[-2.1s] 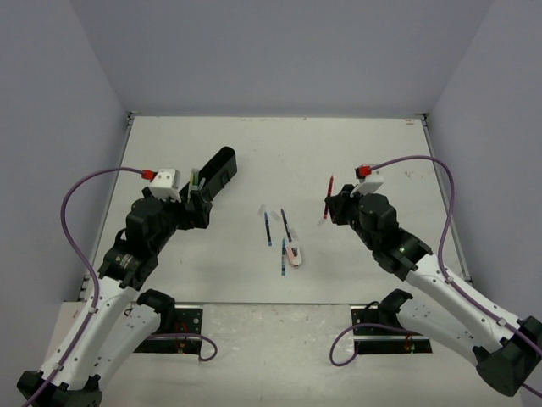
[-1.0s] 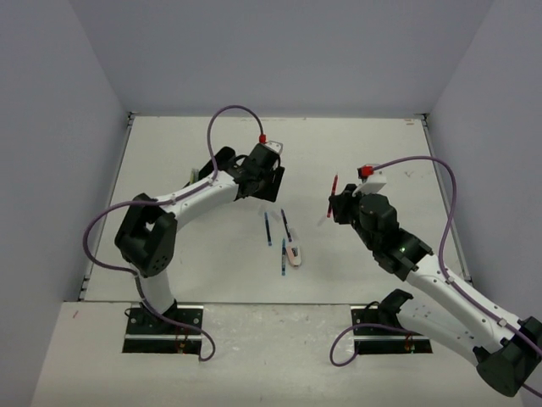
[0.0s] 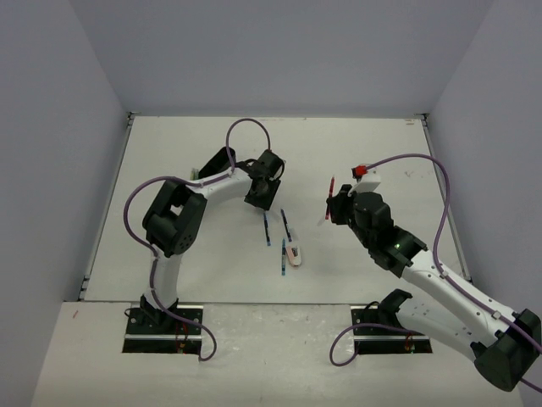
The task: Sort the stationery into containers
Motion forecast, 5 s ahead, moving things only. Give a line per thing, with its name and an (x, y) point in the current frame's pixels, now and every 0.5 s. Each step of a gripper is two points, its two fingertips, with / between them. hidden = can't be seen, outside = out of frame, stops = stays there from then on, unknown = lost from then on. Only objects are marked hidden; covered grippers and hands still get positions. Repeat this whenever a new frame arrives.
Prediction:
red pen: (329, 198) (329, 198) (319, 202) (300, 213) (271, 236) (239, 252) (241, 242) (243, 237) (244, 234) (244, 229) (240, 224)
clear pen cap: (262, 209) (261, 209) (249, 193) (232, 179) (216, 198) (229, 199) (233, 200) (236, 203) (237, 204) (238, 202) (234, 198)
robot's left gripper: (257, 205)/(265, 208) (260, 206)/(262, 207) (251, 199)/(253, 199) (229, 180)/(231, 181) (213, 197)/(215, 198) (228, 190)/(229, 191) (231, 190)/(232, 192) stops
robot's right gripper: (330, 199)/(331, 199) (329, 199)/(331, 199) (327, 199)/(328, 199) (300, 212)/(301, 211) (269, 242)/(270, 242) (238, 252)/(239, 251) (240, 241)/(241, 240) (243, 239)/(243, 238) (244, 235)/(244, 234) (244, 232)/(245, 231) (240, 224)/(241, 223)

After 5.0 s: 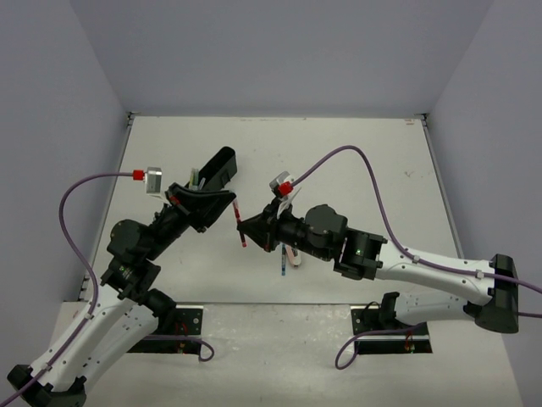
red pen: (240, 224) (240, 222) (237, 214) (239, 221) (239, 224) (241, 226) (244, 229) (246, 230) (248, 231) (249, 231) (246, 226)
clear pen cap: (234, 198) (233, 196) (225, 185) (233, 194) (235, 197) (235, 201) (239, 206) (240, 208) (242, 210) (240, 210) (235, 205)
robot's left gripper: (234, 193)/(235, 194) (233, 192)/(234, 194) (239, 202)/(239, 202) (244, 212)/(244, 212) (243, 207)/(246, 220) (230, 187)/(241, 207) (234, 185)/(241, 194) (242, 197)/(243, 198) (244, 200)/(244, 201) (241, 198)/(241, 199) (235, 193)/(235, 193)
robot's right gripper: (239, 224)/(240, 223) (239, 222)/(240, 221) (237, 215)/(238, 213) (232, 223)/(234, 219) (228, 228)/(229, 226) (231, 231)/(231, 230) (234, 233)/(235, 232) (236, 234)/(237, 233) (240, 234)/(241, 233) (240, 232)/(241, 230) (236, 224)/(237, 223)

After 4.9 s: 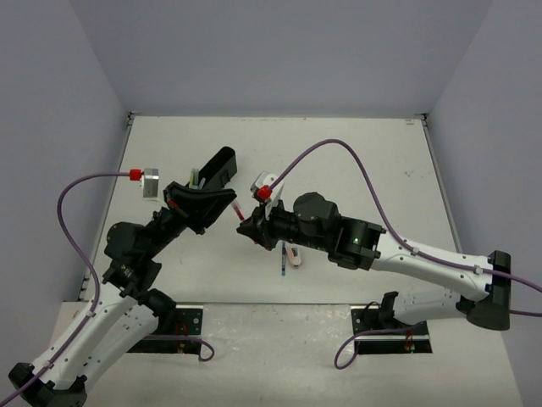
red pen: (246, 226) (245, 226) (246, 228) (248, 229) (251, 231) (250, 227) (248, 220) (246, 212) stops
clear pen cap: (235, 205) (234, 205) (235, 207) (237, 209) (239, 211) (238, 206) (237, 198) (240, 184) (240, 182) (240, 184) (240, 187)
robot's left gripper: (236, 194)/(237, 195) (235, 194)/(235, 194) (235, 201)/(236, 202) (237, 202)/(237, 203) (239, 202)/(240, 203) (237, 196)/(238, 197) (238, 189)/(238, 190) (245, 187)/(250, 193) (244, 187)/(254, 199) (242, 175)/(248, 183) (249, 185)/(249, 185)
robot's right gripper: (237, 226)/(238, 224) (236, 226)/(237, 225) (236, 231)/(237, 230) (237, 232)/(238, 231) (242, 231)/(243, 230) (241, 226)/(242, 224) (240, 222)/(241, 220) (237, 213)/(238, 211) (236, 210)/(237, 209) (235, 215)/(236, 214) (236, 216)/(237, 215)

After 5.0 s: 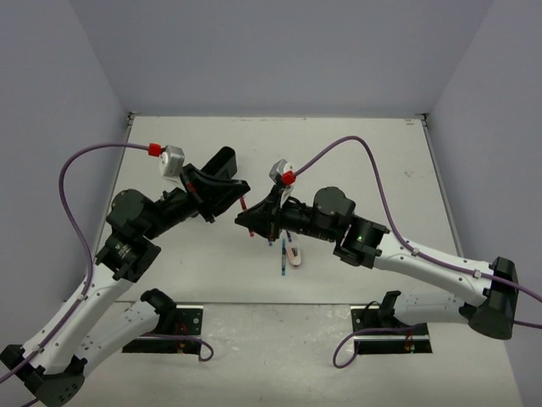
red pen: (246, 214) (243, 215) (249, 213) (242, 188) hidden hidden hidden (227, 159) stops
clear pen cap: (240, 187) (234, 190) (242, 187) hidden hidden hidden hidden (229, 148) stops
robot's left gripper: (249, 185)/(249, 186) (244, 188)/(245, 188) (251, 188)/(251, 189) (241, 161)/(242, 162) (214, 114)/(215, 114) (219, 122)/(220, 122) (209, 137)/(230, 137) (188, 133)/(218, 129) (179, 201)/(207, 204) (186, 207)/(214, 212) (187, 207)/(215, 212)
robot's right gripper: (237, 216)/(237, 215) (235, 215)/(236, 214) (241, 217)/(243, 215) (250, 204)/(263, 189) (281, 212)/(299, 198) (287, 218)/(304, 203) (283, 218)/(302, 205) (282, 207)/(300, 203) (287, 225)/(294, 223) (284, 220)/(289, 219) (284, 223)/(286, 222)

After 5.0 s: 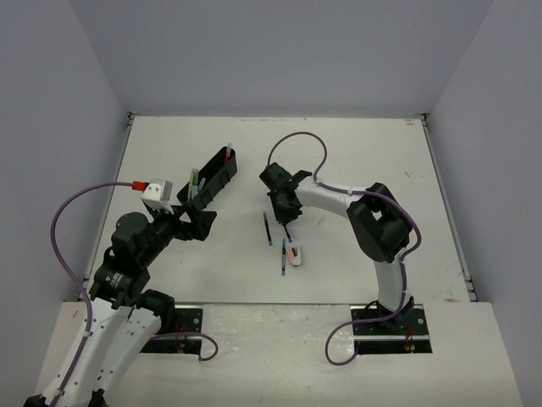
dark purple pen: (285, 226) (284, 226) (286, 215) (323, 196) (332, 192) (331, 192) (329, 192) (313, 200) (275, 225) (267, 230) (259, 236)
clear pen cap: (274, 215) (274, 215) (274, 215) (274, 215) (274, 215) (274, 215) (274, 215) hidden (247, 184) (248, 192) (249, 201)
robot's left gripper: (187, 207)/(215, 212) (188, 207)/(215, 212) (190, 209)/(218, 210) (241, 195)/(271, 192) (268, 204)/(287, 197) (268, 217)/(278, 213) (272, 217)/(275, 216) (266, 214)/(268, 214) (248, 190)/(249, 190) (250, 204)/(251, 205) (248, 203)/(249, 203)
robot's right gripper: (284, 223)/(286, 222) (284, 223)/(285, 223) (286, 212)/(287, 212) (322, 185)/(323, 186) (335, 183)/(336, 184) (334, 186)/(335, 186) (331, 186)/(333, 186) (317, 193)/(318, 193) (267, 231)/(267, 230) (250, 242)/(250, 241) (253, 235)/(254, 234)

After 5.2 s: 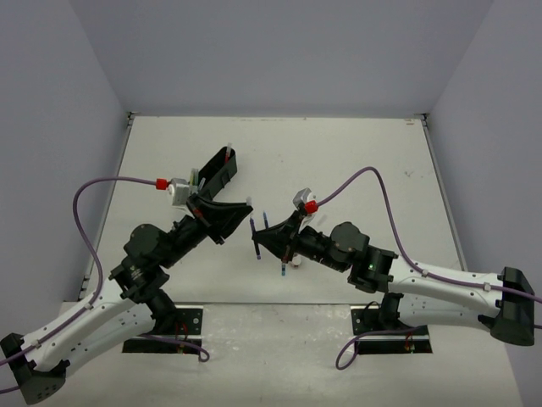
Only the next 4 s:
dark purple pen: (255, 238) (254, 233) (253, 229) (252, 226) (251, 227) (251, 230) (252, 230) stops
robot's left gripper: (250, 204)/(251, 205) (252, 206)/(252, 206) (250, 203)/(251, 204) (249, 202)/(250, 203) (253, 206)/(255, 209) (254, 212)/(254, 213) (251, 207)/(255, 216) (231, 177)/(246, 193) (248, 188)/(255, 197)
robot's right gripper: (254, 235)/(254, 234) (255, 229)/(255, 228) (253, 223)/(253, 222) (250, 224)/(251, 223) (250, 223)/(251, 222) (243, 227)/(248, 221) (238, 234)/(238, 232) (241, 234)/(242, 232) (243, 234)/(244, 233)

